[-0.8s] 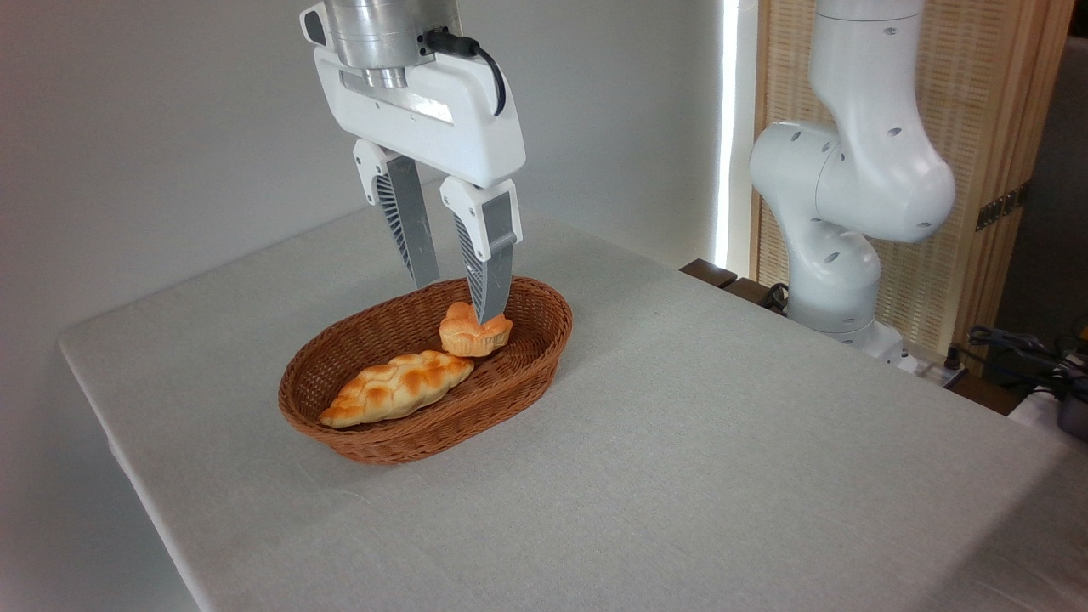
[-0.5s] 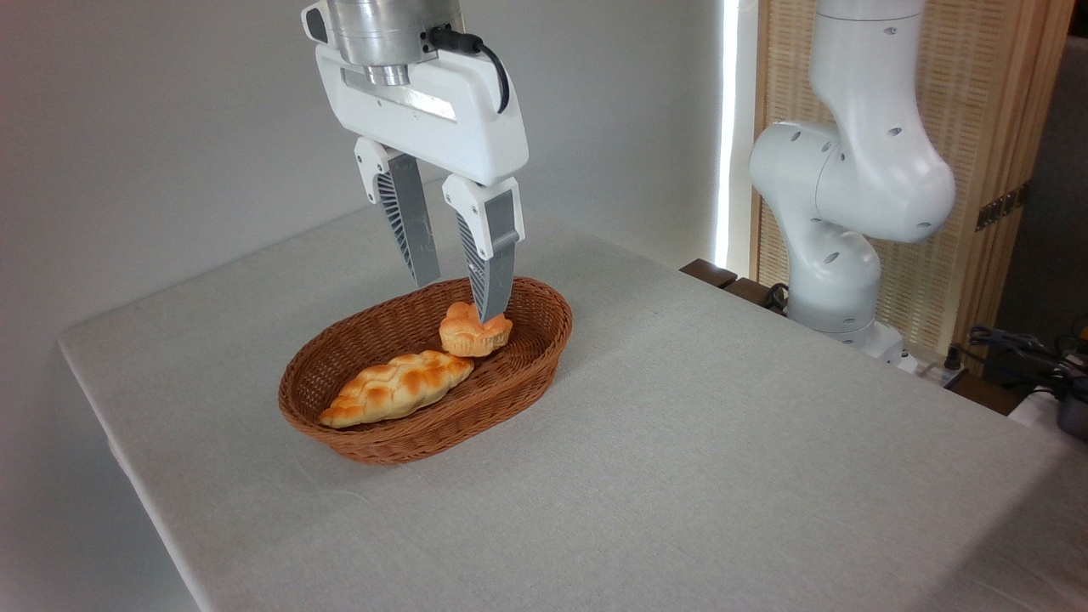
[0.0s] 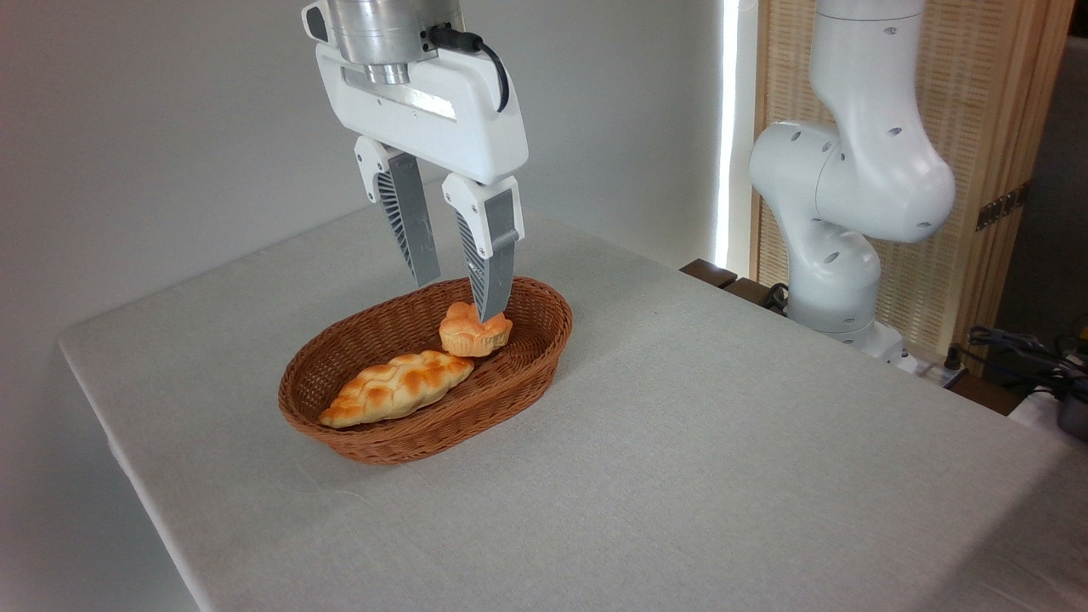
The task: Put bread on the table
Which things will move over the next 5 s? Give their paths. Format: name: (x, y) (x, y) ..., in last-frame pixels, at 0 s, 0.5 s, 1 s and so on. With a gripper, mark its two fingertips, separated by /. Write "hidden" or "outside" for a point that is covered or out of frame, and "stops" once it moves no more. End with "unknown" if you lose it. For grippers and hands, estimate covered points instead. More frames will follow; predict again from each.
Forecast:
round orange muffin bread: (474, 330) (474, 330) (474, 330) (474, 330) (474, 329) (474, 328) (472, 328) (465, 326) (447, 323) (436, 378) (437, 520)
robot gripper: (427, 286)/(488, 321) (427, 282)/(479, 318) (443, 291)/(482, 327) (459, 301)/(484, 336) (467, 308)/(484, 340) (470, 315)/(484, 340) (470, 315)/(483, 339) (462, 312)/(477, 336) (441, 309)/(463, 333) (427, 362)/(455, 389) (425, 498)/(459, 534)

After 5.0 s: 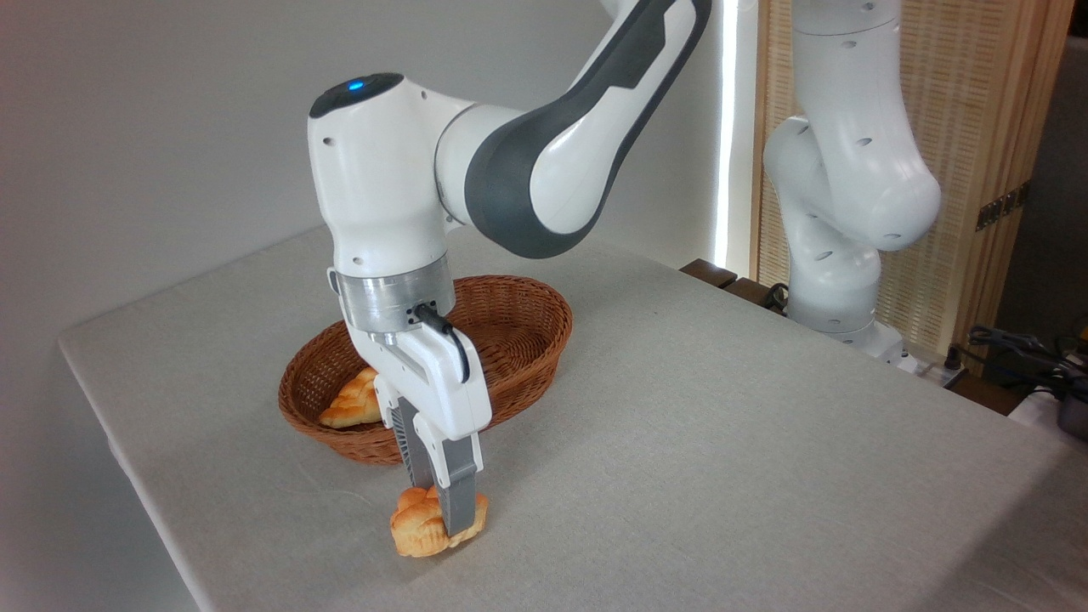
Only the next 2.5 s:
round orange muffin bread: (437, 520) (435, 520) (452, 541) (462, 554) stops
robot gripper: (425, 498)/(459, 534) (420, 495)/(459, 539) (420, 478)/(469, 523) (415, 401)/(472, 442) (409, 301)/(471, 336) (410, 301)/(476, 338)

